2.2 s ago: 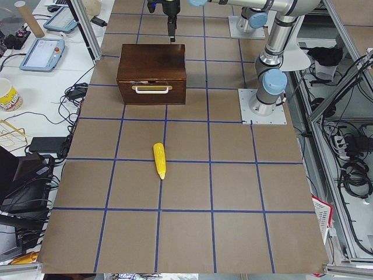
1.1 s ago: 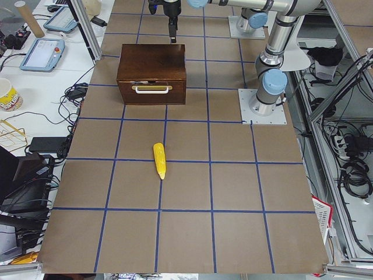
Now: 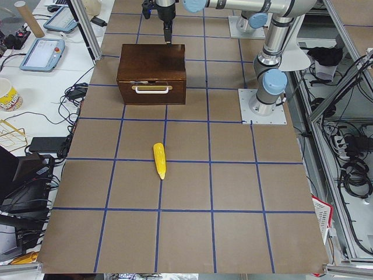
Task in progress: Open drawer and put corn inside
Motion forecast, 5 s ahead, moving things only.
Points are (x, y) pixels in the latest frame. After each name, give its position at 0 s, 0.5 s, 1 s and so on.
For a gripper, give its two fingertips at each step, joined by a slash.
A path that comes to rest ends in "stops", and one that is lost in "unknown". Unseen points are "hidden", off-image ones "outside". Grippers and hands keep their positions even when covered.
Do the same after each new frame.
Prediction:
robot's left gripper: (170, 47)/(170, 35) (163, 63)/(163, 49) (157, 84)/(157, 68) (153, 95)/(153, 79) (152, 100)/(152, 84) (152, 104)/(152, 88) (153, 105)/(153, 89) stops

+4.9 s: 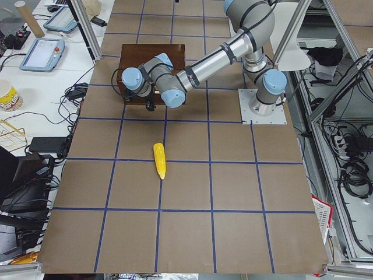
wooden drawer with white handle: (152, 86) (152, 86) (152, 86) (152, 87) (152, 88) (152, 90) (152, 93) (152, 95) (152, 97) stops
robot's left gripper: (155, 107)/(154, 91) (155, 108)/(154, 92) (154, 108)/(154, 93) (153, 110)/(153, 94) (154, 112)/(153, 96) (154, 115)/(153, 99) (154, 119)/(153, 103) (154, 123)/(153, 107) (155, 127)/(153, 110) stops

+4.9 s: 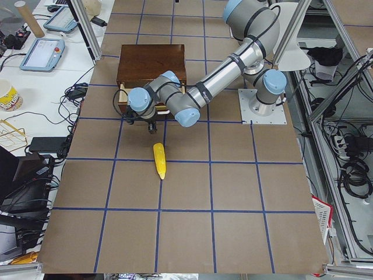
robot's left gripper: (155, 129)/(154, 113) (154, 128)/(153, 111) (153, 125)/(152, 108) (155, 126)/(157, 109) (159, 134)/(167, 118) (159, 148)/(174, 136) (149, 158)/(166, 151) (149, 154)/(166, 152) (152, 155)/(169, 153) (152, 157)/(169, 155) (153, 158)/(167, 156)

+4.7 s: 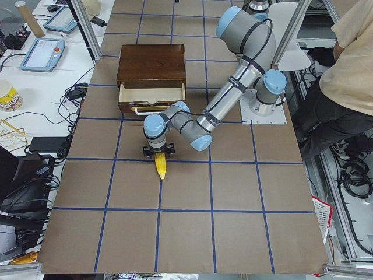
yellow corn cob: (160, 160) (159, 160) (158, 160) (156, 149) (151, 128) (147, 107) (146, 95) (148, 90) (149, 86) (151, 88) (153, 92)
robot's left gripper: (152, 157)/(169, 155) (154, 158)/(165, 157) (154, 159)/(161, 158) (153, 154)/(159, 153) (147, 135)/(152, 133) (141, 107)/(145, 105) (141, 91)/(144, 88) (143, 89)/(144, 85) (146, 88)/(146, 84) (149, 90)/(149, 86) (150, 92)/(150, 87)

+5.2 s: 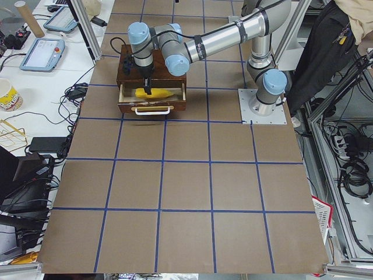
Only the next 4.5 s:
robot's left gripper: (150, 94)/(150, 85) (149, 92)/(149, 79) (150, 79)/(151, 66) (159, 60)/(159, 48) (170, 46)/(172, 35) (176, 42)/(177, 29) stops

